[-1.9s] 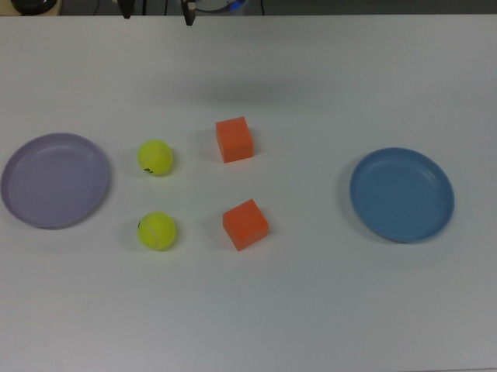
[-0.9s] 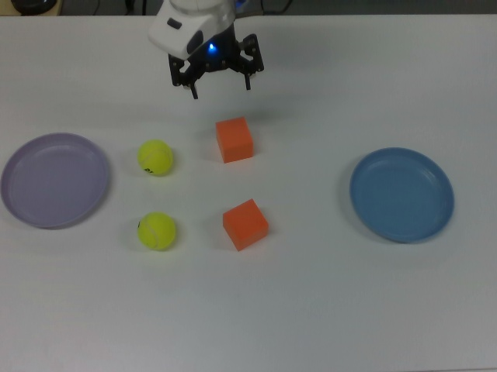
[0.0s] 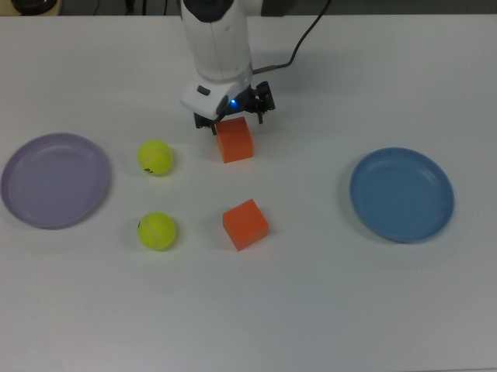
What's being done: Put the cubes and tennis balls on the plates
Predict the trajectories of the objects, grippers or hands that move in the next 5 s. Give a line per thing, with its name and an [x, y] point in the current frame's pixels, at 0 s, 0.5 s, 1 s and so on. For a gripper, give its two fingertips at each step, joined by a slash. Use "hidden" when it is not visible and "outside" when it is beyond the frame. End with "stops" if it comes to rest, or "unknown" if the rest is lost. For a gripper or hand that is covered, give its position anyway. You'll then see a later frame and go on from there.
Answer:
orange cube: [235, 140] [237, 141] [256, 144] [331, 153] [379, 172] [395, 186] [399, 190] stops
gripper: [219, 131]/[261, 121] [221, 141]/[262, 130] [229, 147]/[257, 141] [308, 148]/[340, 140] [373, 178]/[402, 169] [385, 186]/[414, 177] [391, 184]/[440, 174] [320, 207]/[373, 203] [233, 211]/[281, 198] [213, 215]/[260, 200] [220, 218]/[264, 201]

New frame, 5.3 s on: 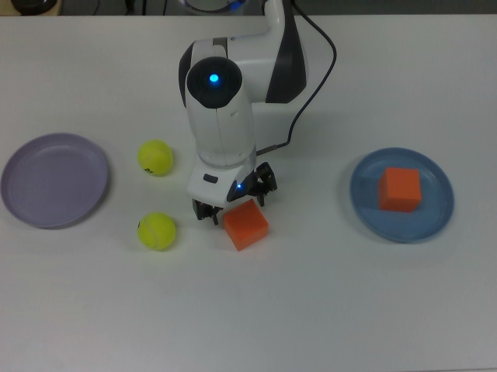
orange cube: [245, 225] [254, 226] [266, 225] [310, 210] [391, 178] [409, 169] [407, 172] stops
gripper: [221, 220]/[263, 204] [238, 226]/[275, 210] [248, 229]/[276, 217] [298, 209]/[328, 197] [381, 177]/[410, 165] [396, 170]/[425, 158] [394, 167]/[440, 150] [312, 112]/[368, 110] [195, 96]/[245, 107] [142, 108]/[185, 123] [130, 137]/[169, 152]

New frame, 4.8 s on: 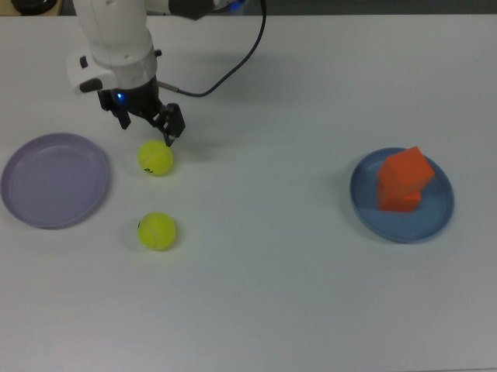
yellow tennis ball: [155, 157] [151, 156] [148, 159] [100, 157] [69, 161] [65, 174] [63, 180] stops
yellow tennis ball: [157, 231] [157, 231] [157, 231] [157, 231] [157, 231] [157, 231] [157, 231] [157, 231] [155, 232] [123, 223] [40, 190]
gripper: [133, 126]/[173, 142] [132, 144]/[170, 160] [141, 160]/[168, 171] [79, 156]/[105, 170] [65, 161]/[89, 176] [39, 150]/[74, 171] [95, 179]/[136, 193] [138, 221]/[179, 232] [150, 230]/[180, 238] [116, 221]/[146, 231] [33, 183]/[58, 199]

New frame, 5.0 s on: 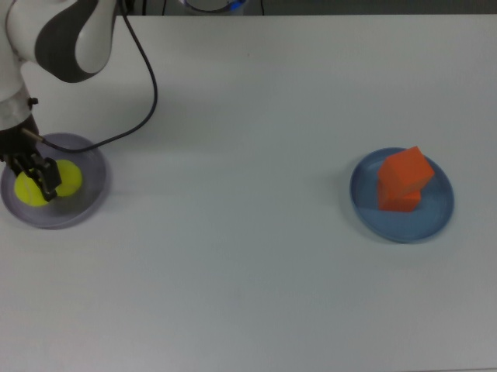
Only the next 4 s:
yellow tennis ball: [34, 188] [21, 179] [20, 187] stops
gripper: [31, 181]/[55, 197] [20, 172]/[42, 189] [19, 164]/[51, 185] [37, 101]/[79, 116] [93, 51]/[145, 60] [106, 42]/[160, 49] [110, 43]/[164, 50] stops

